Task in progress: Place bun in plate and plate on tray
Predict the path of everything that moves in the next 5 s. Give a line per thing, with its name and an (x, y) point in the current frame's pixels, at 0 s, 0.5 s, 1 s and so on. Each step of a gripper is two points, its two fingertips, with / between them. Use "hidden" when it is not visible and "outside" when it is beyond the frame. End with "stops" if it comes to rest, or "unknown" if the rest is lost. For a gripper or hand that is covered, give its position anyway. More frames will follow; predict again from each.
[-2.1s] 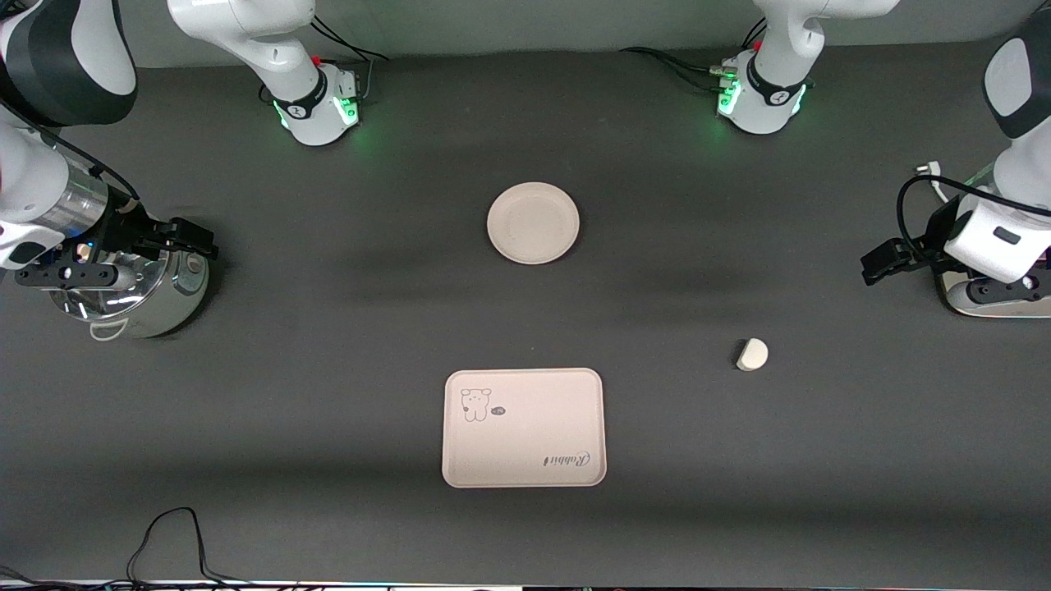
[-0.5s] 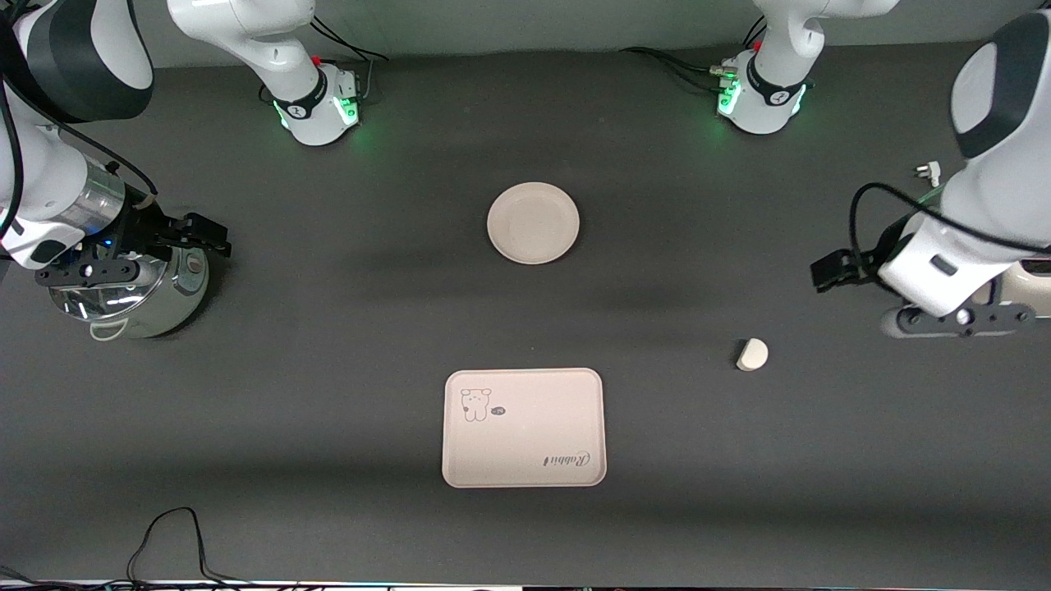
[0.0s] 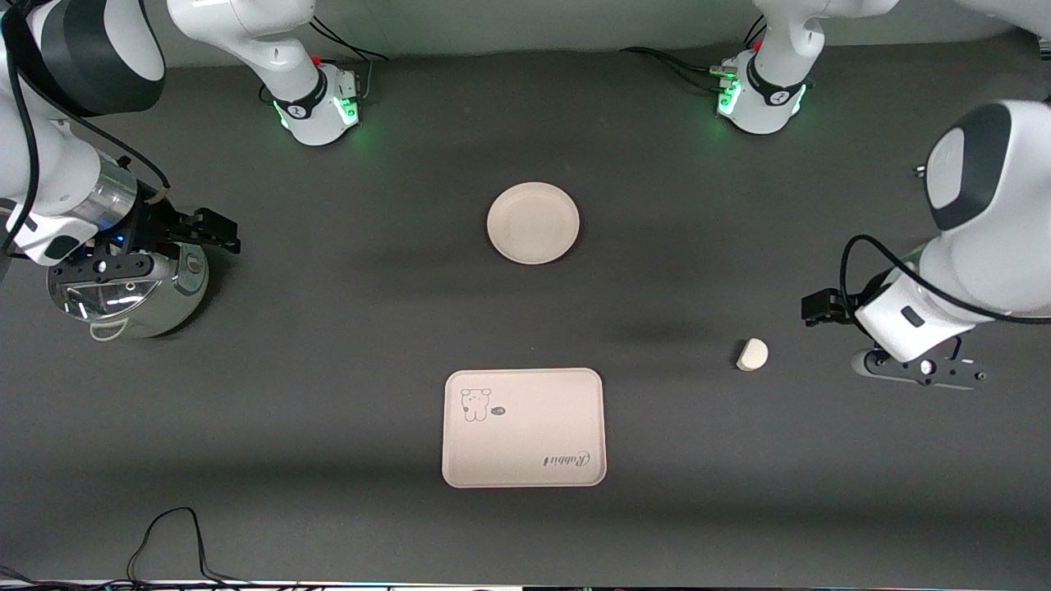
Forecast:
small white bun: (752, 355) (752, 355) (752, 355) hidden hidden hidden hidden (802, 245) hidden hidden hidden
robot's left gripper: (811, 321)/(876, 330) (780, 341)/(831, 361) (732, 333)/(773, 354) (734, 334)/(772, 359) (738, 345)/(762, 361) (751, 355)/(754, 357) (782, 302)/(785, 304) (830, 225)/(835, 226) (679, 230)/(684, 230) (560, 248)/(564, 248) (539, 241)/(542, 241)
robot's right gripper: (182, 253)/(237, 248) (190, 251)/(246, 245) (190, 251)/(246, 244) (190, 251)/(246, 244) (190, 251)/(246, 244) (189, 250)/(245, 244) (193, 249)/(249, 242) (192, 248)/(248, 241) (192, 247)/(248, 240) (192, 247)/(248, 240) (267, 247)/(319, 239)

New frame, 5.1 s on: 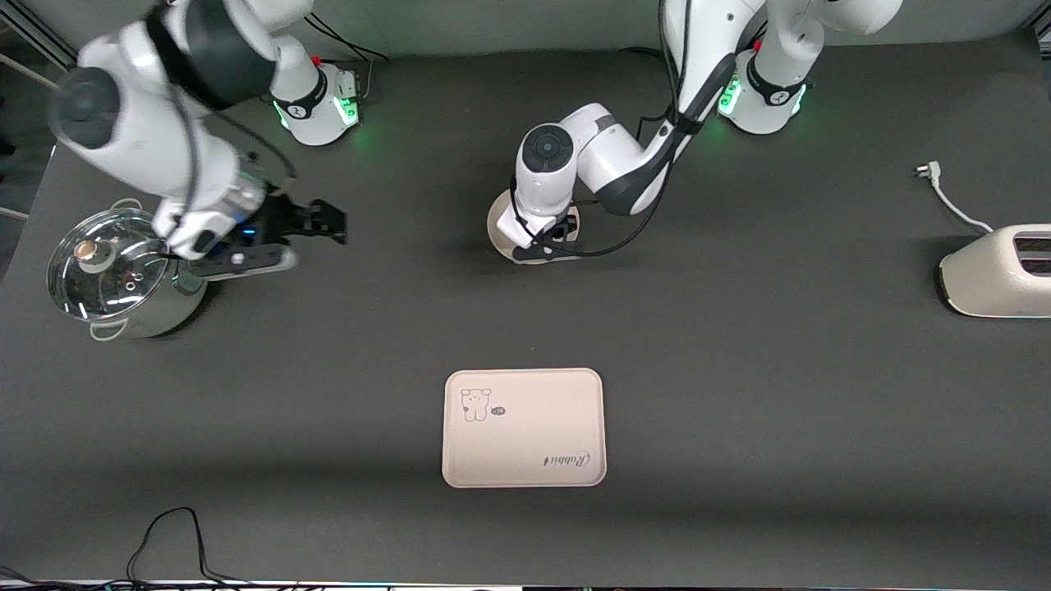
small white bun: hidden hidden hidden hidden (547, 240) (547, 240) hidden (547, 240) (548, 245) (551, 261) (554, 301)
round beige plate: (534, 223) (534, 223) (534, 223) (534, 223) (534, 223) (534, 223) (534, 223) (534, 223) (534, 228) (534, 241) (536, 276)
robot's left gripper: (538, 241)/(542, 241) (526, 230)/(544, 227) (515, 231)/(557, 225) (517, 229)/(559, 223) (518, 227)/(560, 220) (522, 223)/(564, 216) (568, 250)/(614, 240) (690, 292)/(743, 281) (838, 290)/(896, 280) (880, 256)/(941, 250) (898, 238)/(967, 225)
robot's right gripper: (287, 247)/(340, 239) (342, 254)/(391, 248) (368, 256)/(414, 251) (385, 252)/(429, 246) (398, 243)/(441, 236) (407, 240)/(448, 233) (439, 228)/(478, 221) (465, 230)/(500, 225) (485, 235)/(491, 234) (491, 237)/(493, 237) (488, 263)/(490, 263)

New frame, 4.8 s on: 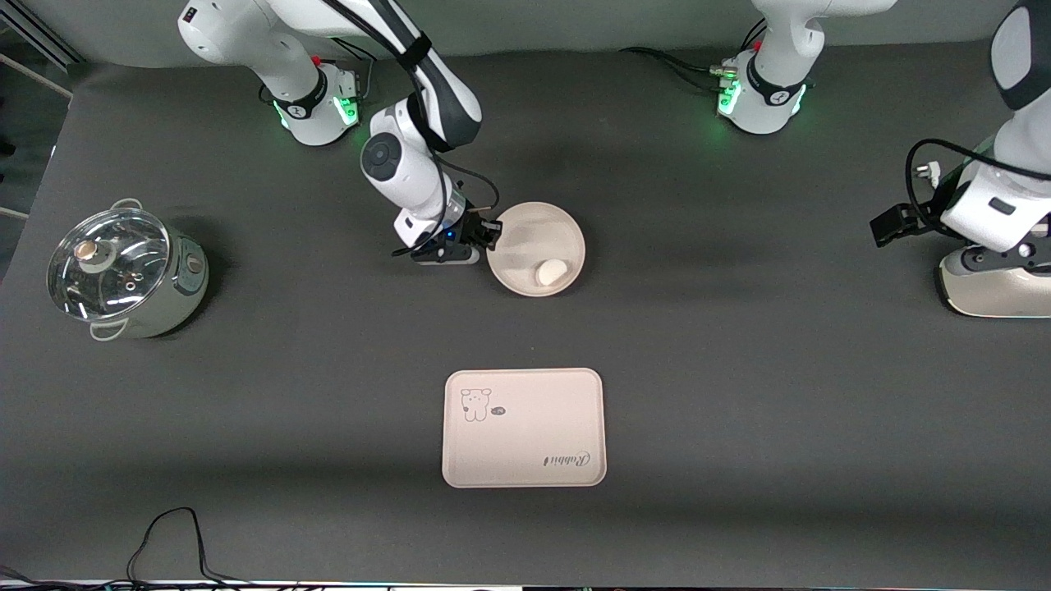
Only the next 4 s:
small white bun: (552, 273) (556, 335) (552, 404) (540, 439) (539, 449) stops
round beige plate: (535, 250) (536, 308) (533, 375) (522, 414) (529, 420) stops
robot's left gripper: (881, 240)/(947, 230) (903, 240)/(972, 228) (885, 260)/(951, 249) (886, 259)/(952, 249) (883, 261)/(950, 250) (884, 261)/(950, 251) (884, 261)/(950, 251) (884, 262)/(951, 252) (890, 253)/(956, 242)
robot's right gripper: (490, 247)/(492, 247) (481, 293)/(483, 292) (478, 375)/(481, 375) (470, 416)/(472, 416) (474, 425)/(483, 424) (437, 428)/(479, 421) (330, 381)/(382, 377) (197, 294)/(250, 294) (179, 249)/(230, 250)

